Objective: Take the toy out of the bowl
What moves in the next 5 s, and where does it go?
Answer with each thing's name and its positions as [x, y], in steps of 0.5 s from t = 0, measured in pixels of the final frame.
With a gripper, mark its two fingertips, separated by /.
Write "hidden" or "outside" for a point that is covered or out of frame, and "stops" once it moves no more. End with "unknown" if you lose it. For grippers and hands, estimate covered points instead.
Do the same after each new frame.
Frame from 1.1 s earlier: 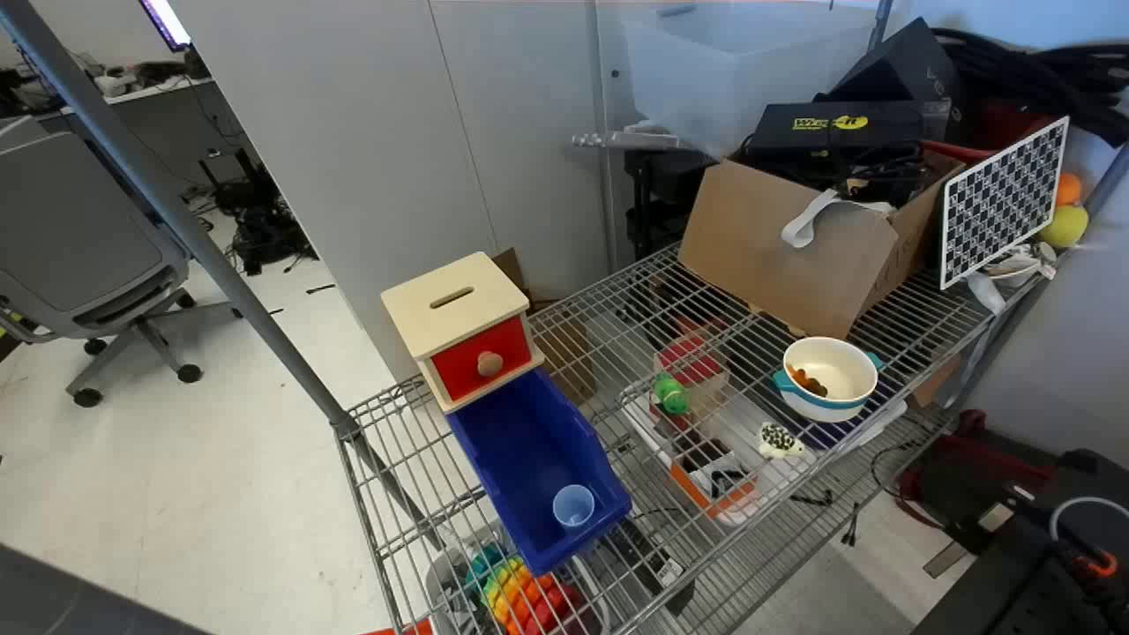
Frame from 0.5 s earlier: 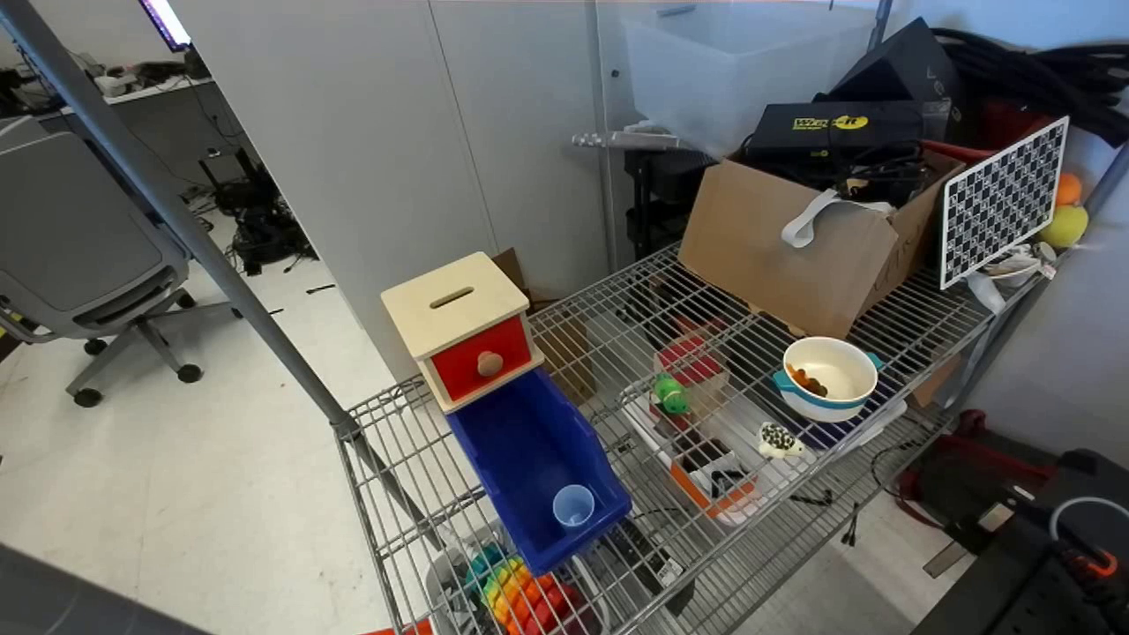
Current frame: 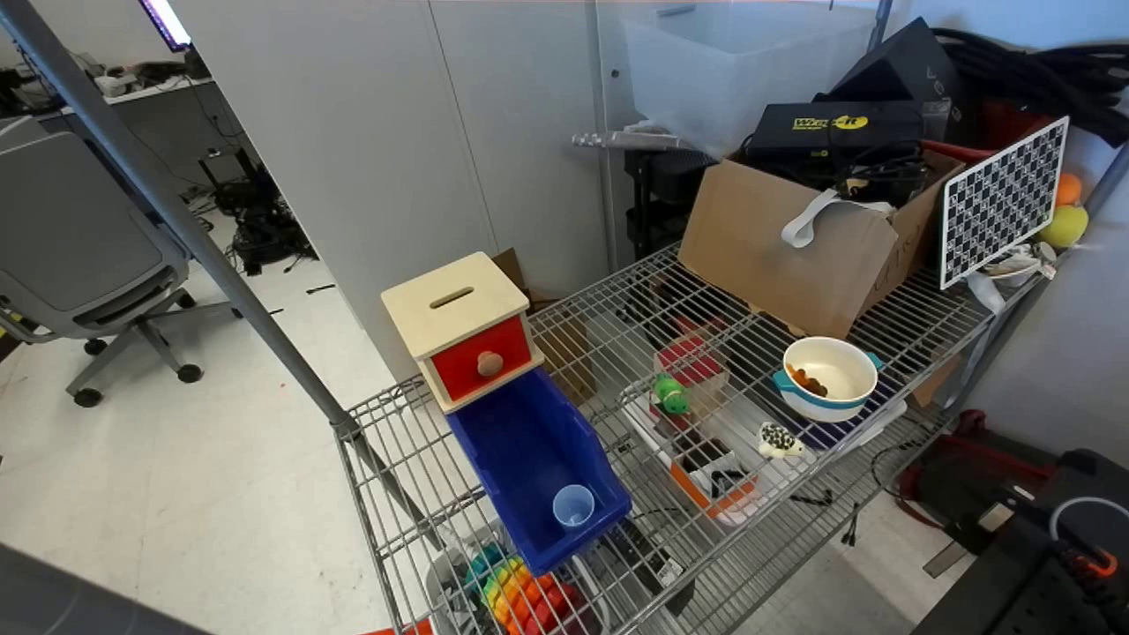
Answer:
small brown toy: [806, 381] [806, 381] [806, 381] [806, 381] [806, 381] [806, 381] [806, 381] [807, 381] [807, 380] [805, 370] [814, 341]
gripper: outside outside [1054, 143]/[938, 163] [918, 252]/[839, 261] [860, 313]/[800, 324] [850, 338]/[795, 351] [859, 356]/[805, 370] [853, 368]/[809, 380] [822, 380]/[808, 384] [812, 369]/[810, 370] [829, 335]/[826, 336]

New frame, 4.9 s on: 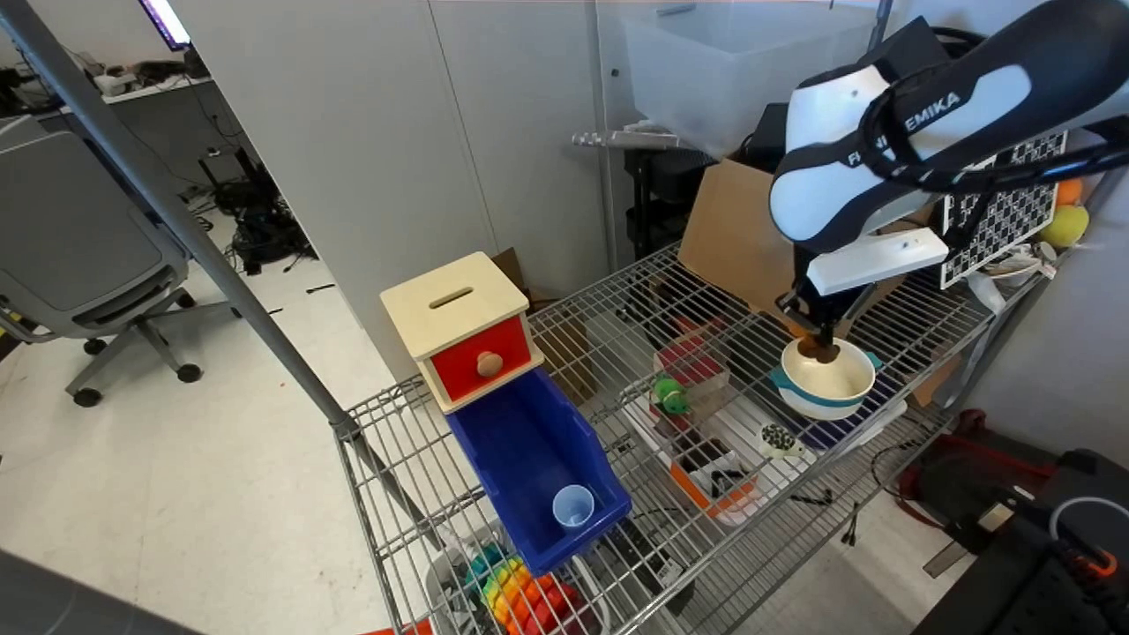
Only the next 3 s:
small brown toy: [817, 347] [795, 296] [719, 250] [704, 276] [713, 296] [721, 316] [729, 333]
gripper: [826, 340]/[823, 341] [805, 284]/[802, 285] [725, 239]/[723, 240] [717, 277]/[714, 278] [736, 314]/[733, 314] [744, 317]/[728, 320] [753, 299]/[706, 305]

